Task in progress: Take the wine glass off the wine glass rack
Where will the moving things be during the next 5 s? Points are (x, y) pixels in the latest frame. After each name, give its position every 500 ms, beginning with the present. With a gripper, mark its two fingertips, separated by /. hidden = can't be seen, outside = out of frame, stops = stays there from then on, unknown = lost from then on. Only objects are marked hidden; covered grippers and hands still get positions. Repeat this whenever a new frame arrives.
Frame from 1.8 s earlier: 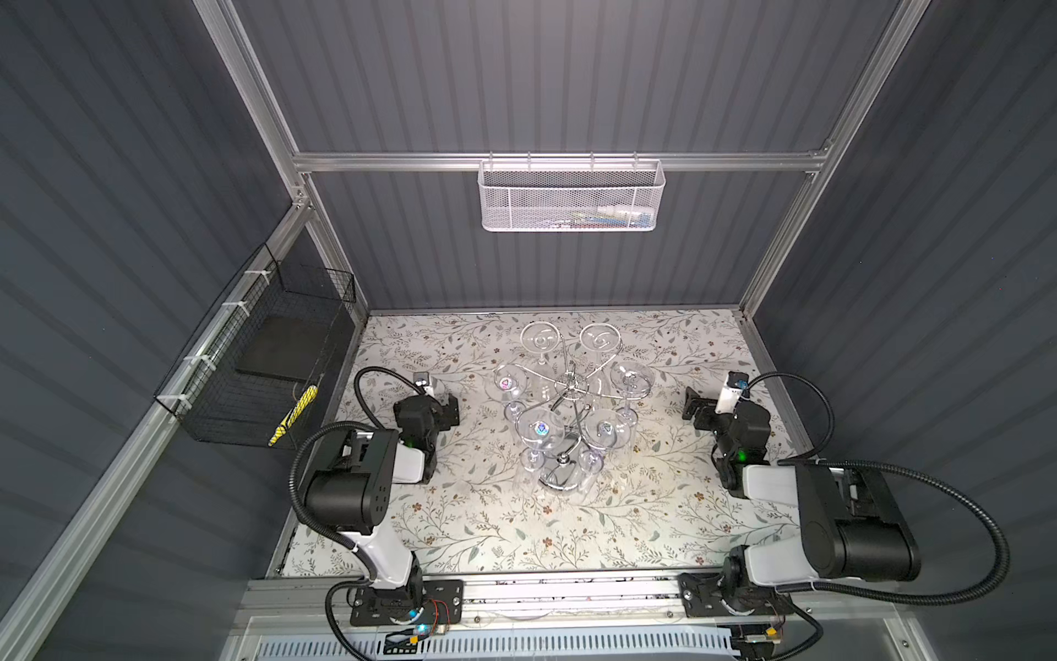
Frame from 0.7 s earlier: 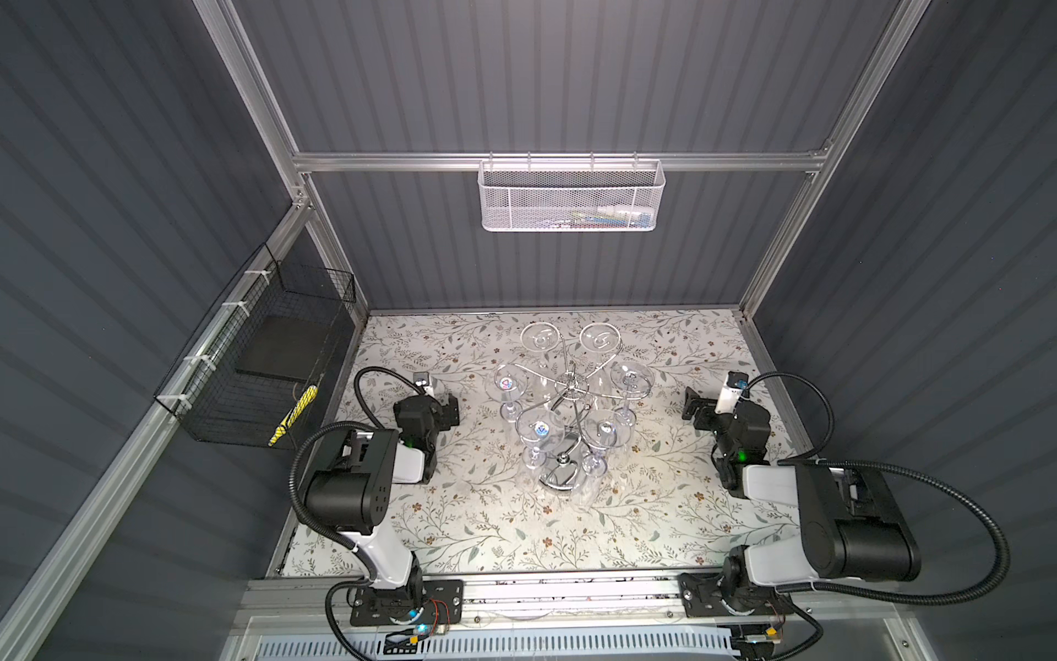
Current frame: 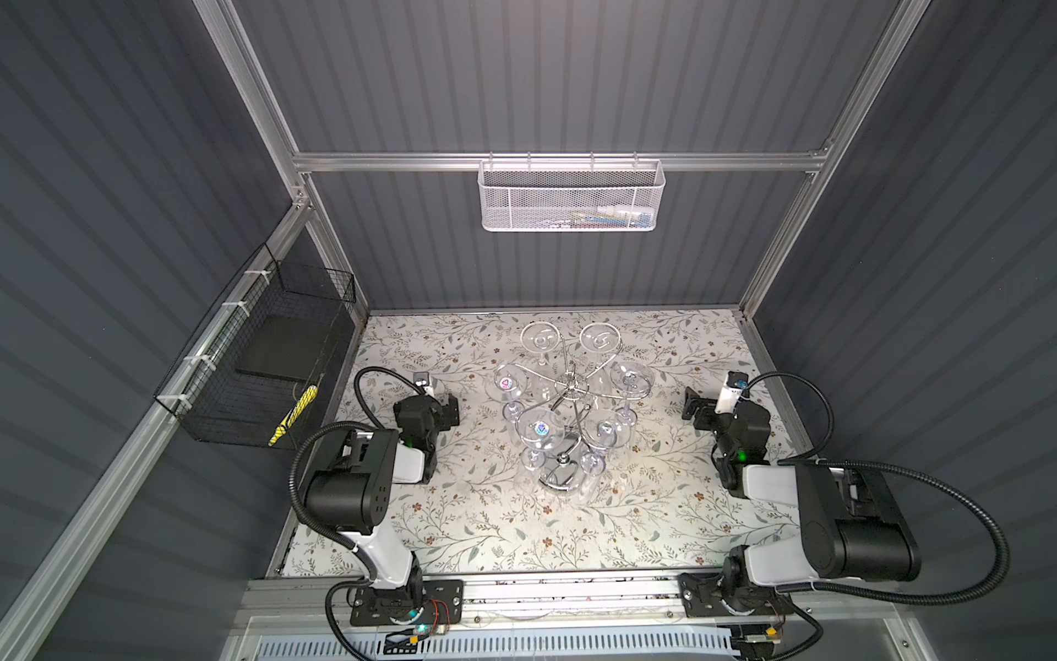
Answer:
robot's left gripper: (411, 398)/(449, 395) (407, 383)/(446, 381) (397, 262)/(446, 267) (460, 283)/(488, 282) (496, 307)/(518, 307) (518, 322)/(531, 322) (526, 328)/(535, 327) (529, 333)/(534, 333) stops
robot's right gripper: (688, 388)/(726, 391) (700, 372)/(741, 376) (723, 309)/(761, 318) (688, 318)/(719, 324) (666, 323)/(693, 328) (663, 325)/(687, 330) stops

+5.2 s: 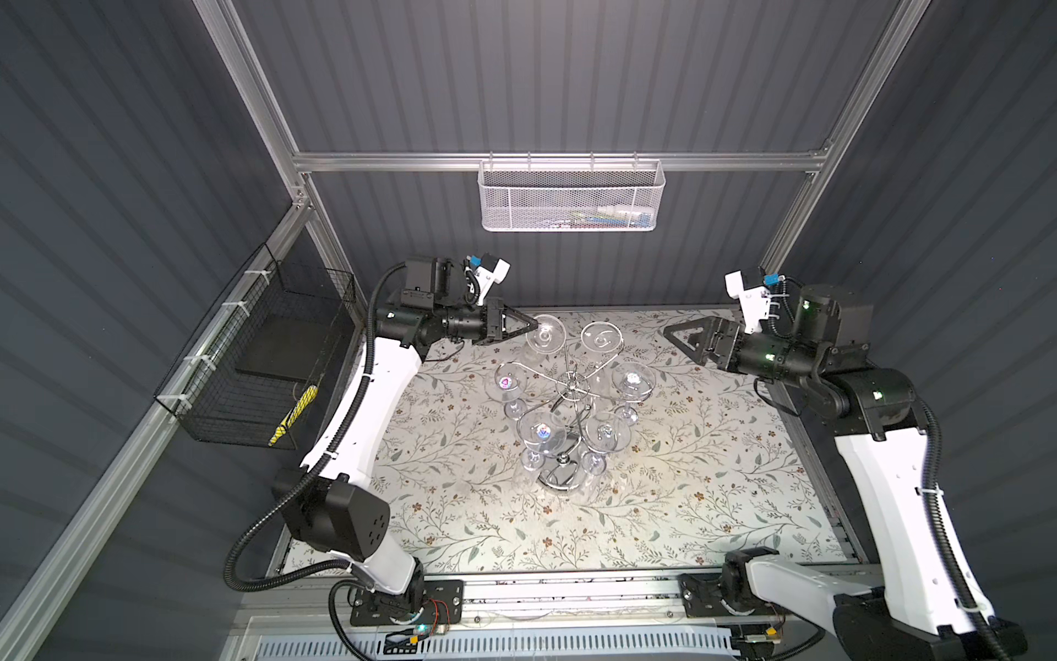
clear wine glass: (547, 354) (547, 347) (552, 348) (554, 354) (549, 355) (536, 340) (535, 306) (562, 281) (588, 273) (603, 274) (607, 268)
robot's left gripper: (536, 325)/(537, 325) (538, 319)/(538, 319) (543, 318)/(544, 318) (548, 328)/(549, 328) (537, 331)/(538, 331) (528, 333)/(529, 333) (512, 304)/(513, 304) (569, 314)/(570, 316) (584, 319)/(585, 321) (597, 329)/(597, 332) (592, 313)/(602, 343)
robot's right gripper: (665, 331)/(687, 337) (669, 335)/(691, 340) (670, 335)/(692, 340) (671, 336)/(693, 341) (673, 337)/(695, 342) (676, 338)/(697, 344) (662, 296)/(671, 307) (608, 286)/(612, 297) (598, 293)/(600, 302) (592, 300)/(594, 305) (594, 304)/(594, 305)

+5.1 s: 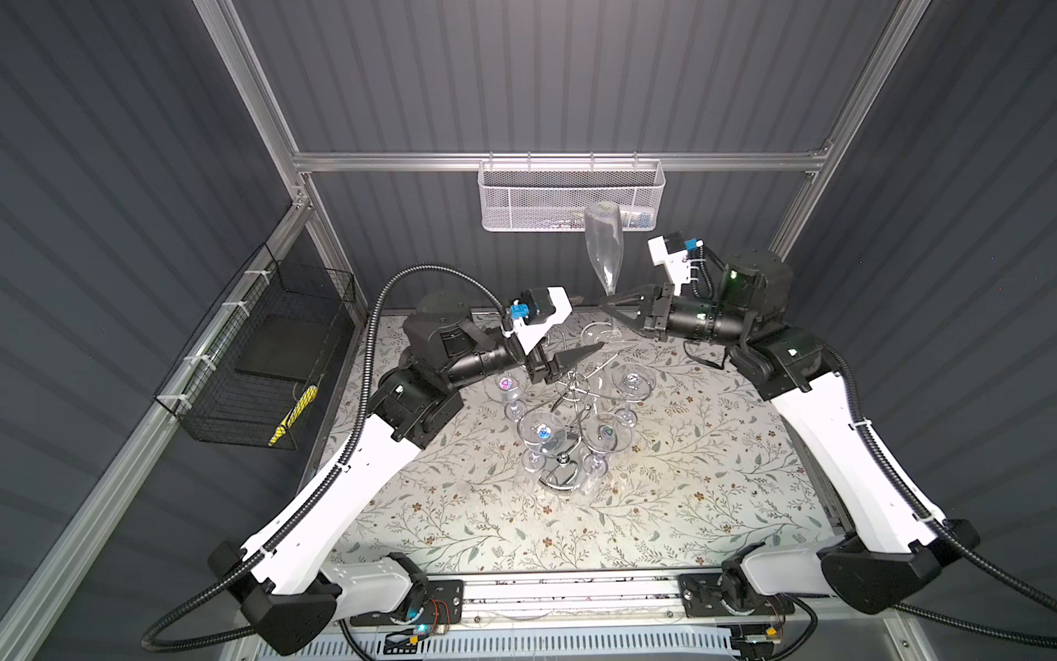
clear wine glass: (608, 266) (672, 258) (651, 290) (628, 294) (613, 295) (609, 294) (559, 257) (509, 220) (466, 271) (481, 313) (482, 330)
robot's left gripper: (583, 301)/(601, 342) (585, 265)/(613, 297) (619, 270)/(634, 296) (618, 263)/(633, 282) (614, 264)/(625, 278) (612, 262)/(622, 274) (589, 241)/(610, 256) (495, 187)/(523, 196) (456, 250)/(480, 252) (475, 296)/(495, 300) (474, 314)/(494, 319)
robot's right gripper: (599, 304)/(600, 305) (662, 301)/(664, 299) (658, 328)/(661, 326) (629, 335)/(631, 332) (624, 338)/(626, 335) (618, 345)/(634, 326) (670, 327)/(719, 287) (673, 326)/(724, 290) (652, 339)/(700, 308) (643, 353)/(692, 327) (643, 364)/(691, 340)

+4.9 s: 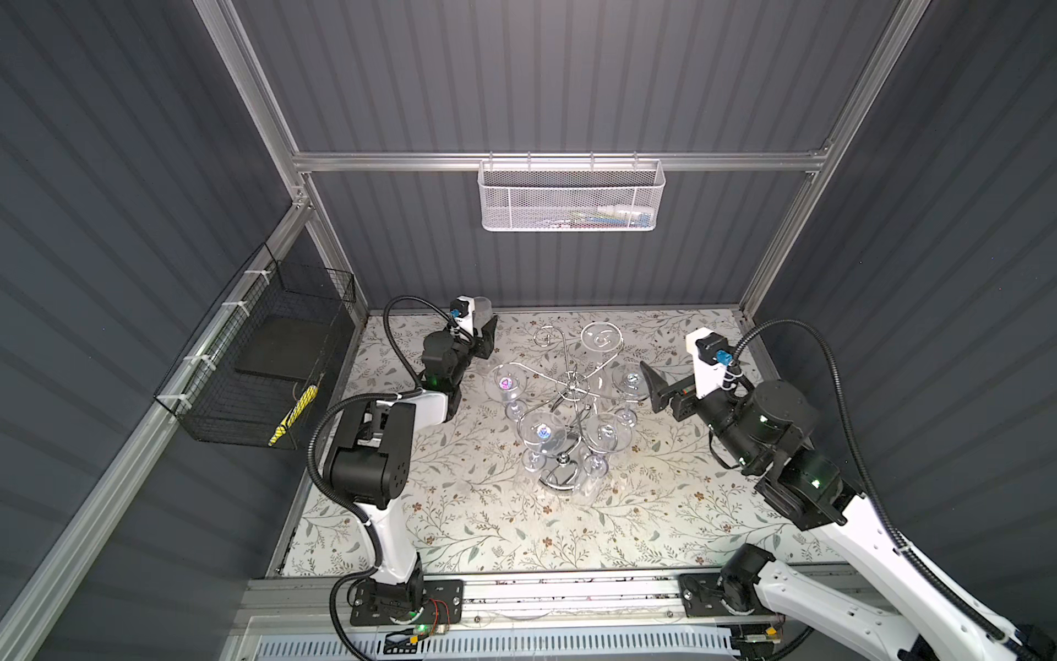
robot's left gripper: (474, 311)/(494, 316) (472, 315)/(491, 319) (470, 314)/(493, 319) (464, 314)/(496, 320) (460, 310)/(496, 317) (457, 297)/(494, 304) (435, 243)/(480, 252) (397, 246)/(450, 250) (410, 303)/(456, 302) (417, 331)/(460, 327) (421, 341)/(463, 337)
robot's right gripper: (644, 361)/(693, 337) (646, 364)/(695, 342) (647, 364)/(695, 343) (648, 365)/(697, 343) (649, 367)/(698, 345) (650, 367)/(698, 343) (672, 356)/(723, 333) (663, 320)/(710, 308) (624, 304)/(648, 309) (606, 300)/(620, 309) (601, 314)/(605, 321)

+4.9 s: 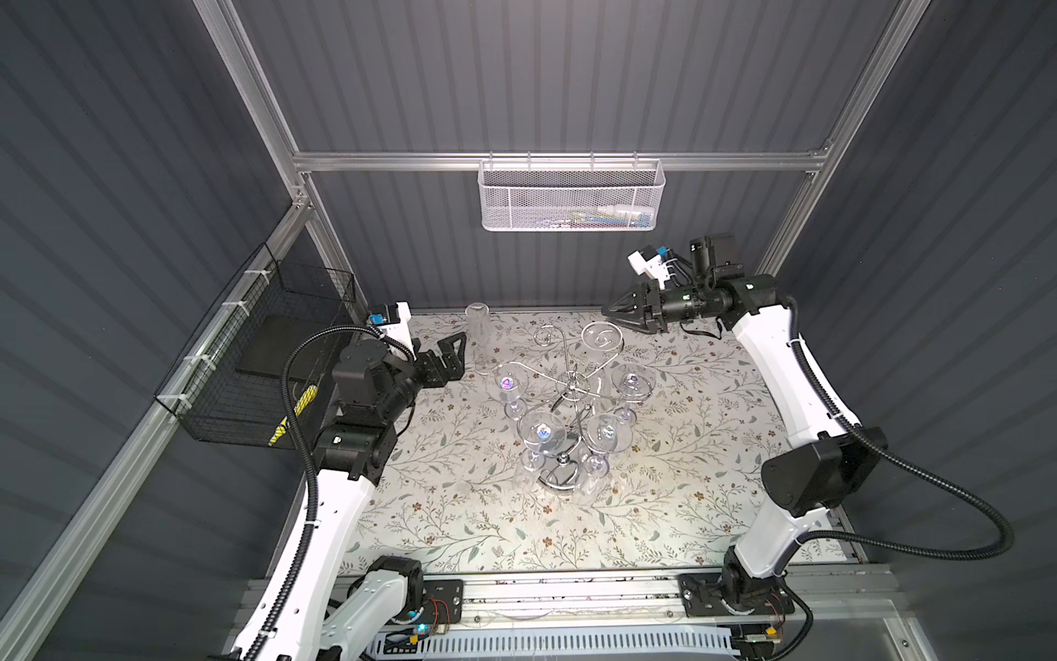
robot's right gripper: (602, 311)/(607, 319) (593, 318)/(595, 323) (592, 327)/(593, 330) (592, 327)/(594, 329) (592, 324)/(594, 327) (594, 323)/(596, 325) (598, 321)/(599, 321) (600, 321)/(601, 322) (606, 317)/(606, 317) (614, 312)/(614, 313) (623, 316)/(623, 317)

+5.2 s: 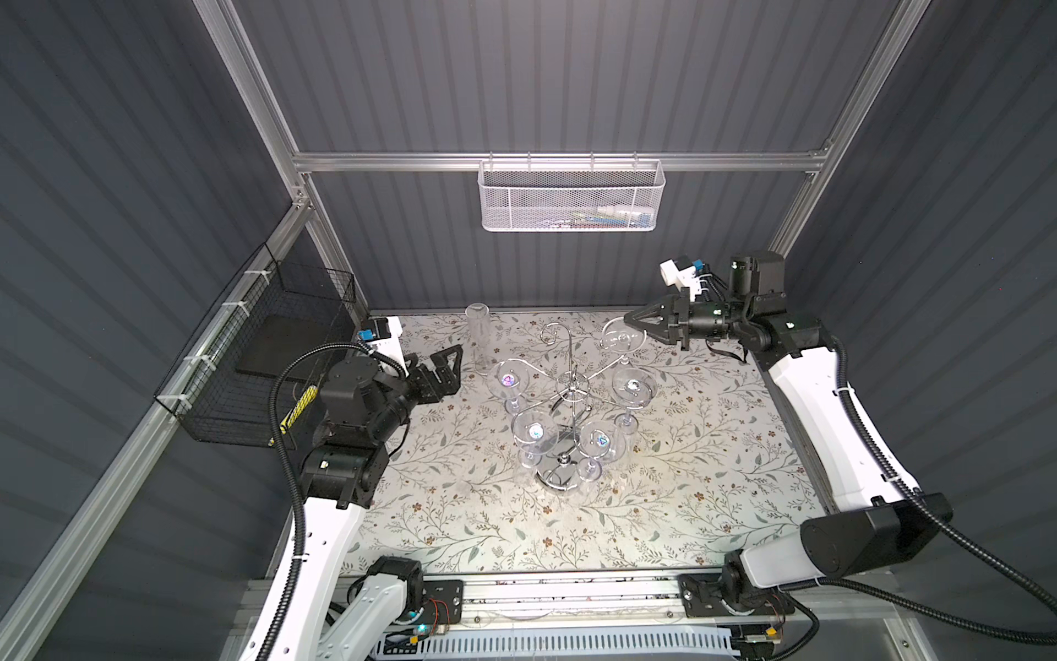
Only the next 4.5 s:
clear wine glass: (619, 354) (613, 335) (609, 308) (606, 280) (626, 269) (624, 269) (619, 266) (617, 268) (612, 274) (608, 280)
robot's left gripper: (417, 355)/(459, 349) (415, 356)/(457, 349) (414, 354)/(456, 346) (439, 308)/(465, 294) (516, 289)/(517, 263) (581, 294)/(577, 268) (621, 302)/(615, 284) stops
robot's right gripper: (624, 319)/(625, 320) (604, 320)/(604, 321) (585, 298)/(586, 299) (606, 247)/(607, 247) (644, 262)/(645, 261) (639, 295)/(639, 293) (634, 304)/(634, 302) (637, 309)/(637, 307) (634, 311)/(634, 309) (623, 324)/(623, 322)

